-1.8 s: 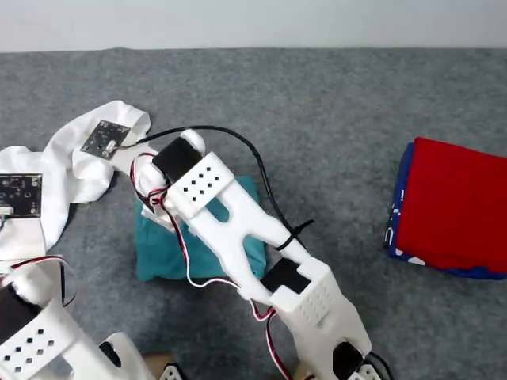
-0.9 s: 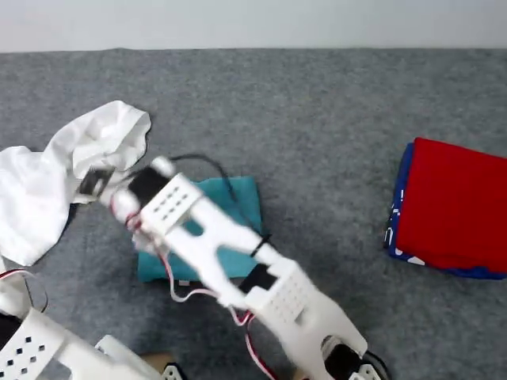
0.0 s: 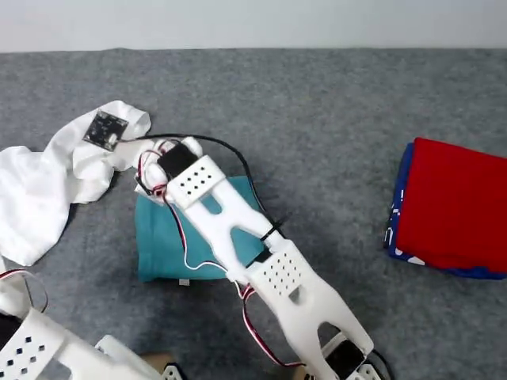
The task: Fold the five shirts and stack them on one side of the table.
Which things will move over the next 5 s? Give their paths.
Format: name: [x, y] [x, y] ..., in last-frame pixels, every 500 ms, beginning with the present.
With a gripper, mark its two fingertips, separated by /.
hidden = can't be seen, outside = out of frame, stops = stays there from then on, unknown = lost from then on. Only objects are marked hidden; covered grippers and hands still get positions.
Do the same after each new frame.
teal folded shirt: [200, 229] [201, 227] [201, 227] [201, 227] [201, 227] [202, 228] [212, 226] [252, 212] [293, 198] [308, 192] [307, 192]
right gripper: [160, 198]/[166, 192] [165, 192]/[171, 186] [189, 190]/[196, 183] [213, 216]/[238, 205] [220, 237]/[272, 231] [223, 242]/[260, 238] [234, 239]/[251, 236] [281, 215]/[295, 210] [327, 192]/[338, 185] [335, 177]/[358, 172] [317, 174]/[356, 184]

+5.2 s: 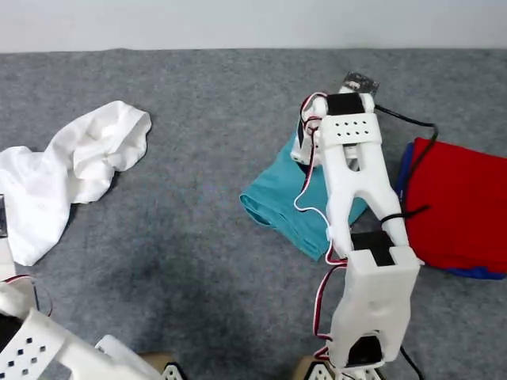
teal folded shirt: [307, 192] [309, 193] [308, 194] [308, 193] [319, 187] [362, 170] [420, 170] [451, 184] [457, 191] [456, 193] [454, 195]
right gripper: [309, 174]/[353, 193] [298, 181]/[347, 206] [300, 186]/[338, 205] [311, 189]/[329, 199] [322, 181]/[334, 185] [363, 167]/[374, 169] [423, 169]/[432, 172] [455, 182]/[466, 185] [450, 193]/[466, 195] [425, 206]/[445, 204] [401, 218]/[425, 213]

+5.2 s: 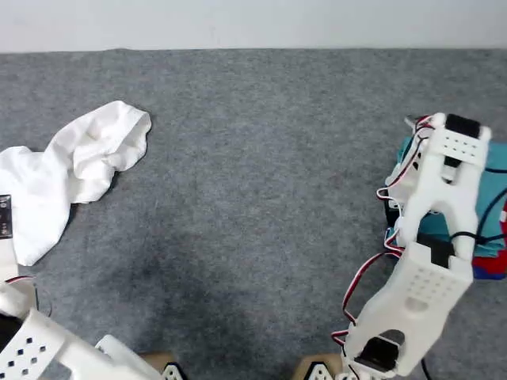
left gripper: [24, 287]/[16, 288] [24, 287]/[16, 288] [24, 287]/[16, 288] [24, 287]/[16, 288] [24, 287]/[16, 288] [24, 287]/[16, 288] [24, 287]/[16, 288] [24, 287]/[16, 288] [24, 266]/[12, 265] [24, 240]/[6, 235] [20, 221]/[3, 216]
right gripper: [391, 223]/[417, 217] [458, 223]/[472, 222] [496, 220]/[505, 223] [458, 186]/[467, 186] [427, 175]/[436, 174] [432, 180]/[441, 179] [445, 186]/[454, 187] [458, 193]/[467, 194] [446, 209]/[454, 210] [426, 227]/[435, 228] [417, 236]/[426, 237]

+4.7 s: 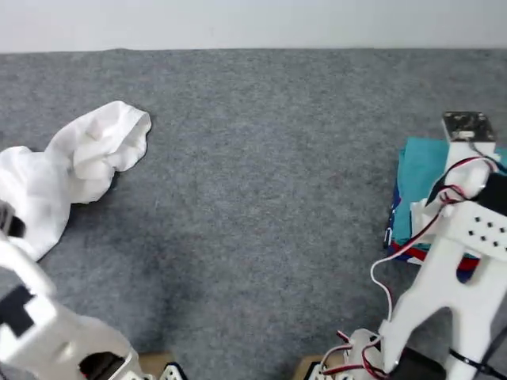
white printed shirt: [63, 176] [63, 176] [63, 176] [61, 169] [69, 148] [78, 177] [93, 214] [93, 228] [95, 226] [96, 225] [104, 223]
left gripper: [24, 230]/[4, 223] [17, 215]/[2, 212] [11, 200]/[2, 200] [9, 180]/[4, 181] [13, 125]/[7, 127] [48, 200]/[42, 198] [81, 310]/[74, 306] [70, 332]/[63, 329] [67, 315]/[60, 312] [65, 297]/[57, 295] [79, 275]/[68, 272]
right gripper: [418, 234]/[427, 235] [417, 237]/[425, 238] [415, 239]/[424, 240] [415, 239]/[424, 240] [413, 238]/[421, 239] [378, 232]/[386, 230] [359, 225]/[367, 222] [355, 222]/[363, 218] [355, 223]/[363, 220] [355, 224]/[363, 221] [358, 225]/[366, 222]

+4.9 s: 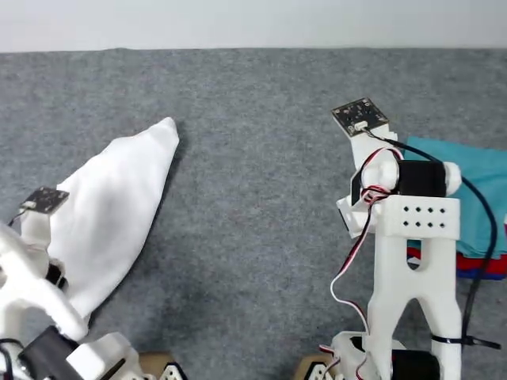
white printed shirt: [97, 223] [134, 220] [171, 216] [201, 214] [201, 214] [201, 214] [201, 212] [200, 211] [199, 210] [197, 209] [195, 208]
left gripper: [63, 283]/[54, 282] [142, 240]/[126, 235] [221, 197]/[198, 188] [275, 154]/[247, 142] [150, 153]/[125, 151] [72, 188]/[48, 189] [36, 214]/[12, 214] [37, 215]/[13, 215] [38, 215]/[14, 216] [40, 217]/[16, 218] [42, 218]/[18, 219]
right gripper: [356, 225]/[364, 222] [370, 226]/[378, 223] [383, 227]/[392, 225] [394, 229]/[403, 227] [360, 231]/[373, 225] [292, 234]/[313, 220] [244, 226]/[263, 212] [237, 211]/[251, 202] [233, 209]/[252, 198] [228, 209]/[245, 198] [222, 209]/[237, 198]

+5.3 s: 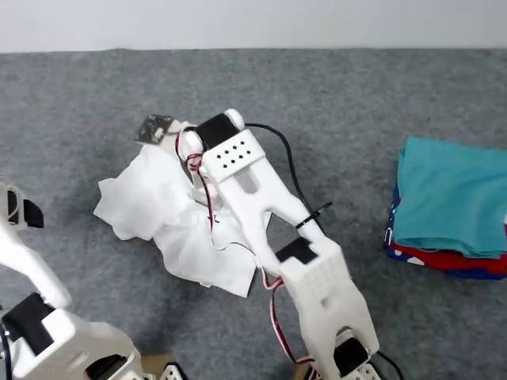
white printed shirt: [193, 207] [193, 207] [193, 207] [194, 207] [195, 207] [201, 206] [212, 206] [214, 206] [214, 206] [218, 197] [222, 186]
left gripper: [43, 219]/[19, 220] [43, 217]/[19, 218] [43, 215]/[20, 216] [46, 214]/[23, 215] [47, 214]/[23, 215] [71, 208]/[47, 204] [112, 199]/[87, 187] [162, 225]/[136, 209] [172, 229]/[151, 215] [159, 192]/[143, 182] [143, 147]/[132, 140]
right gripper: [219, 209]/[233, 198] [228, 213]/[245, 200] [237, 216]/[257, 202] [244, 218]/[262, 204] [244, 208]/[255, 200] [271, 193]/[279, 188] [318, 179]/[326, 174] [327, 176]/[334, 172] [327, 177]/[334, 172] [330, 168]/[337, 163] [334, 157]/[341, 152]

